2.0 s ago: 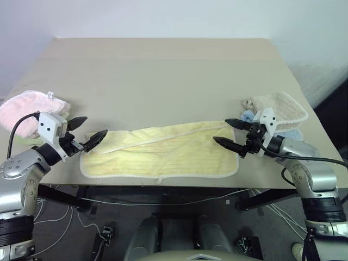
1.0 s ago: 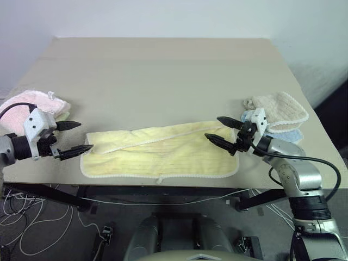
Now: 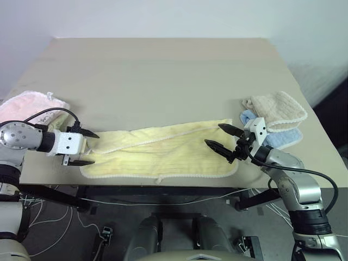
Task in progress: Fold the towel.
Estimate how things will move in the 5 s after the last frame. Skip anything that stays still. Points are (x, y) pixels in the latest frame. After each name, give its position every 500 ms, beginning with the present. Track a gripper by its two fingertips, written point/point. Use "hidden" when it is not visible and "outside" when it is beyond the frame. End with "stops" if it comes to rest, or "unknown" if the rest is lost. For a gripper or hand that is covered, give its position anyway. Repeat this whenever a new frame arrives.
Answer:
yellow towel: (161, 152) (161, 151) (161, 151) (161, 150) (160, 150) (161, 147) (161, 120) (163, 80) (162, 139) (161, 137) (162, 133)
left gripper: (100, 138)/(95, 162) (98, 141)/(98, 146) (96, 136)/(98, 139) (95, 130)/(96, 133) (96, 132)/(98, 135) (94, 128)/(96, 130) (79, 94)/(81, 97) (64, 71)/(66, 74) (70, 157)/(71, 160) (76, 129)/(77, 133) (90, 118)/(92, 121)
right gripper: (218, 125)/(204, 140) (218, 126)/(204, 141) (219, 121)/(206, 138) (229, 108)/(218, 129) (228, 109)/(223, 126) (226, 113)/(227, 115) (240, 82)/(240, 85) (261, 64)/(261, 69) (251, 155)/(251, 159) (243, 132)/(242, 135) (232, 120)/(231, 123)

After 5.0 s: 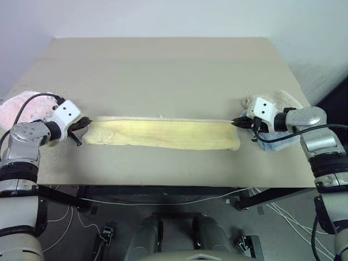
yellow towel: (162, 133) (162, 132) (162, 132) (162, 132) (162, 132) (170, 130) (171, 129) (164, 131) stops
left gripper: (90, 118)/(92, 121) (103, 119)/(109, 128) (116, 121)/(126, 134) (137, 127)/(147, 144) (143, 131)/(152, 148) (148, 133)/(158, 150) (153, 131)/(163, 148) (153, 133)/(163, 150) (143, 141)/(156, 155) (130, 140)/(143, 144) (125, 143)/(131, 141)
right gripper: (232, 120)/(231, 123) (229, 132)/(230, 135) (227, 144)/(228, 147) (218, 144)/(222, 152) (224, 133)/(228, 148) (241, 133)/(242, 136) (224, 116)/(225, 119) (189, 134)/(190, 136) (189, 125)/(182, 131) (191, 114)/(191, 115) (184, 123)/(184, 125)

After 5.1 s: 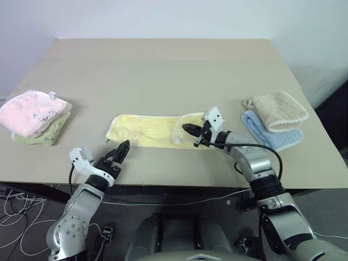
yellow towel: (162, 131) (164, 132) (160, 130) (155, 129) (156, 126) (169, 126) (171, 128) (170, 128) (170, 129) stops
left gripper: (124, 144)/(129, 140) (125, 136)/(129, 126) (118, 128)/(121, 122) (114, 119)/(115, 117) (140, 111)/(141, 110) (185, 124)/(187, 127) (181, 128)/(192, 141) (164, 113)/(169, 118) (154, 116)/(155, 117) (136, 117)/(136, 119) (121, 123)/(122, 124)
right gripper: (183, 125)/(182, 127) (194, 103)/(194, 105) (198, 108)/(197, 110) (204, 115)/(203, 116) (210, 120)/(209, 121) (210, 121)/(209, 123) (210, 119)/(210, 121) (191, 118)/(190, 120) (182, 123)/(182, 125) (189, 126)/(190, 128) (186, 129)/(189, 133)

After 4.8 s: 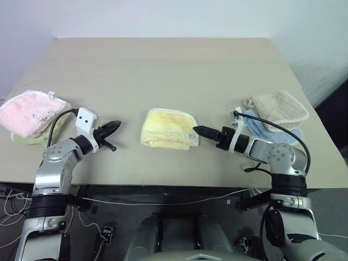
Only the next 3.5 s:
yellow towel: (169, 129) (164, 130) (160, 129) (161, 128) (227, 114) (293, 99) stops
left gripper: (120, 121)/(121, 123) (122, 125)/(123, 126) (126, 127)/(127, 128) (128, 127)/(129, 128) (141, 127)/(142, 129) (155, 128)/(156, 129) (156, 129)/(157, 131) (157, 131)/(157, 133)
right gripper: (193, 128)/(196, 131) (175, 131)/(180, 135) (165, 131)/(168, 134) (167, 130)/(169, 132) (230, 117)/(231, 120) (293, 104)/(294, 107) (311, 97)/(310, 104) (339, 86)/(334, 98)

